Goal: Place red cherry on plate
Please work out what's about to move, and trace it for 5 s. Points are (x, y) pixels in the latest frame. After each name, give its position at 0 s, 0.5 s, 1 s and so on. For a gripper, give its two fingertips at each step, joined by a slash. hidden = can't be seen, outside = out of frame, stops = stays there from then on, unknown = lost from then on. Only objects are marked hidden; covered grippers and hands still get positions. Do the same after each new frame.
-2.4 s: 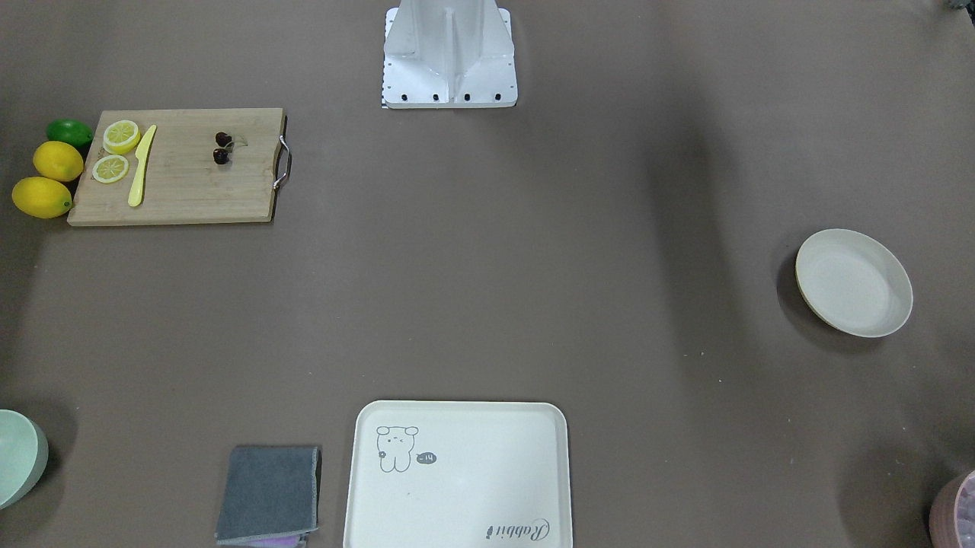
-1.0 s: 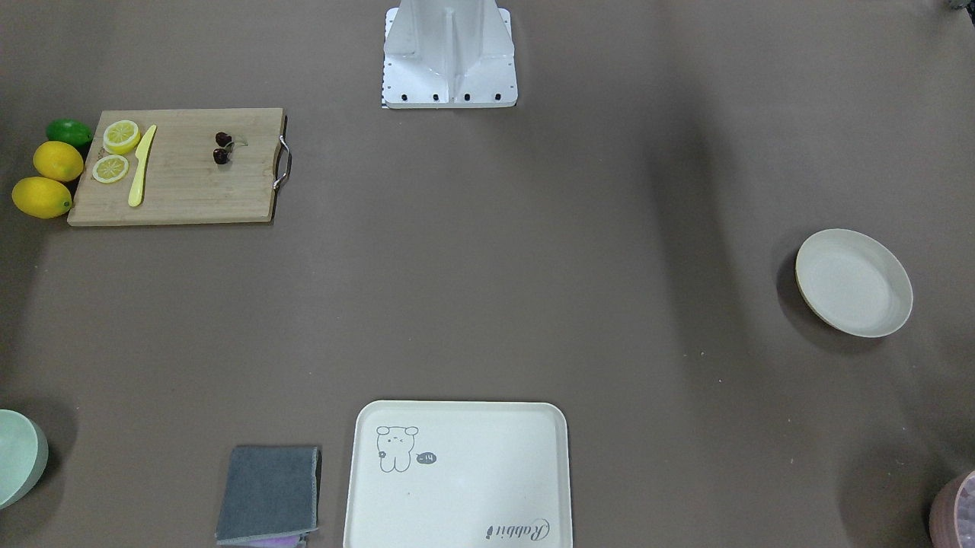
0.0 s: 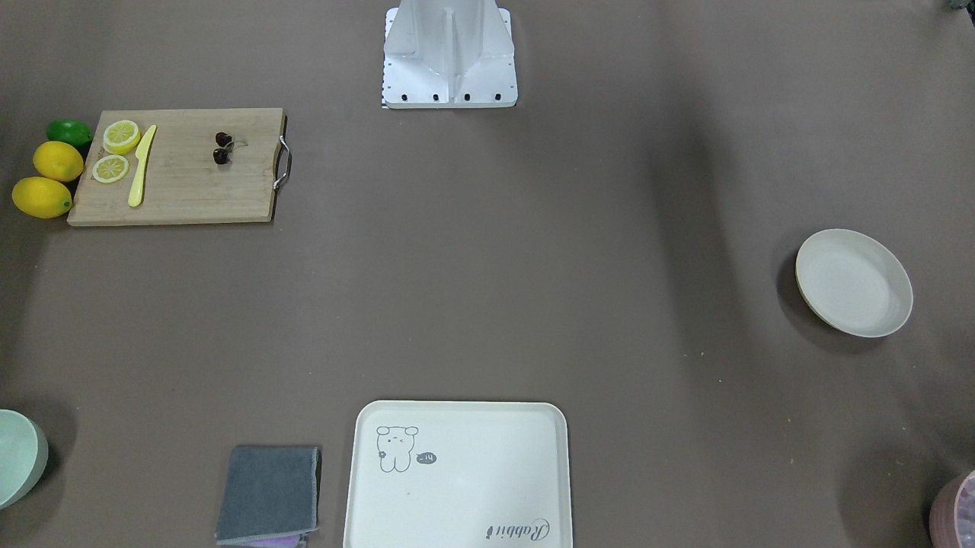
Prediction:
round white plate: (855, 283) (855, 283) (855, 283) (855, 283) (855, 283) (855, 283) (853, 278) (850, 270) (846, 261) (770, 267) (664, 279)
robot's left gripper: outside outside outside outside outside (959, 268)/(908, 257) (920, 270)/(873, 260) (909, 270)/(876, 264) (891, 271)/(887, 270) (896, 291)/(893, 291) (841, 312)/(839, 312)

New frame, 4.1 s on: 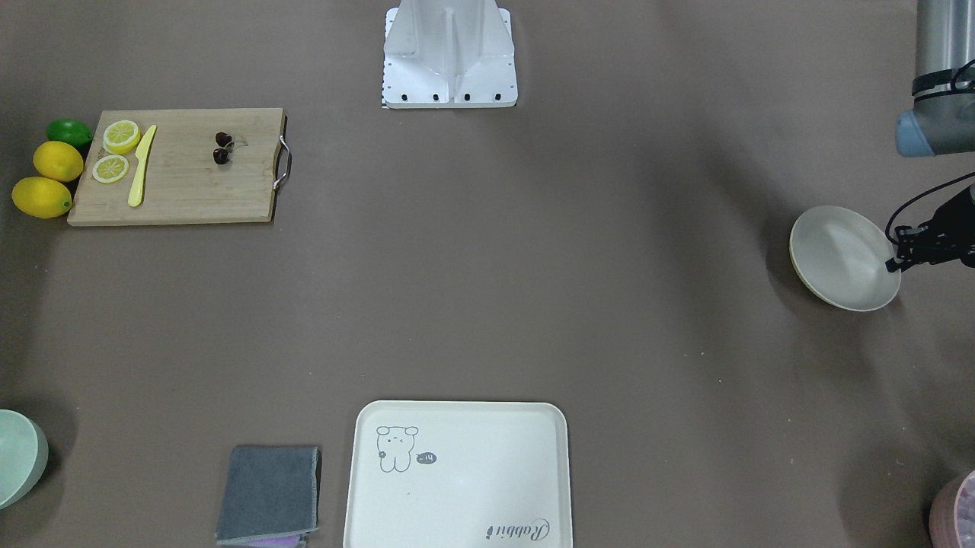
round white plate: (846, 259) (739, 270) (633, 282) (530, 288) (440, 259) stops
robot's left gripper: (889, 275)/(886, 275) (898, 298)/(896, 298) (785, 309)/(783, 309) (581, 272)/(579, 272) (495, 245)/(493, 245) (492, 242)/(482, 243) (549, 251)/(503, 253) (618, 280)/(566, 277) (653, 297)/(600, 294) (665, 301)/(611, 300) (664, 300)/(611, 299)
robot's right gripper: outside outside outside outside outside outside outside (163, 167)/(106, 162) (237, 144)/(184, 144) (246, 149)/(195, 148) (248, 165)/(203, 164)

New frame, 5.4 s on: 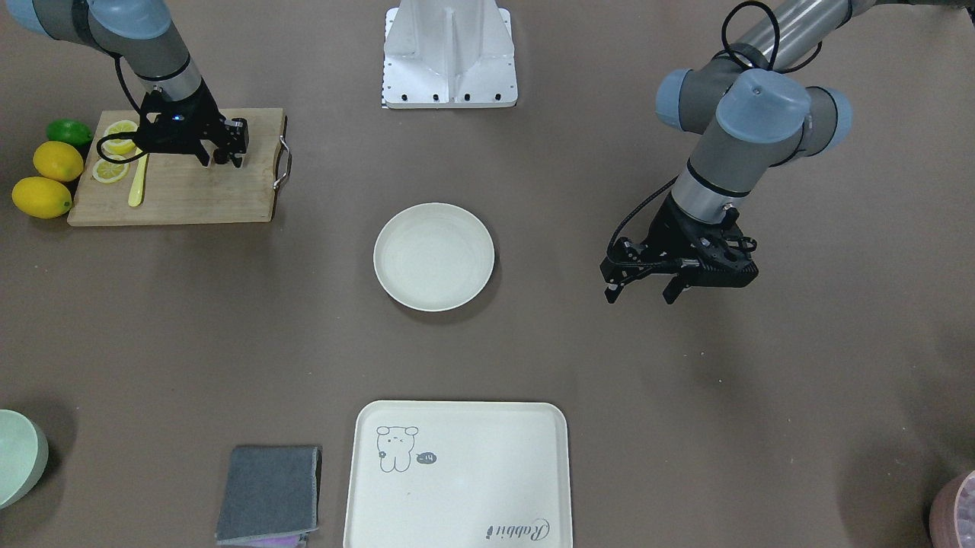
pair of dark red cherries: (224, 148) (233, 146) (243, 144) (274, 153) (329, 177) (372, 205) (414, 234) (439, 250) stops
robot's left gripper: (663, 300)/(610, 298) (662, 300)/(609, 298) (683, 308)/(628, 306) (818, 323)/(758, 320) (954, 289)/(892, 285) outside/(924, 270) outside/(930, 269) outside/(939, 266) outside outside outside
robot's right gripper: (242, 168)/(211, 166) (235, 166)/(219, 166) (232, 155)/(222, 155) (285, 170)/(275, 169) (375, 221)/(364, 220) (435, 274)/(424, 274) (451, 272)/(438, 272) (430, 253)/(373, 253) (153, 243)/(70, 243) outside outside

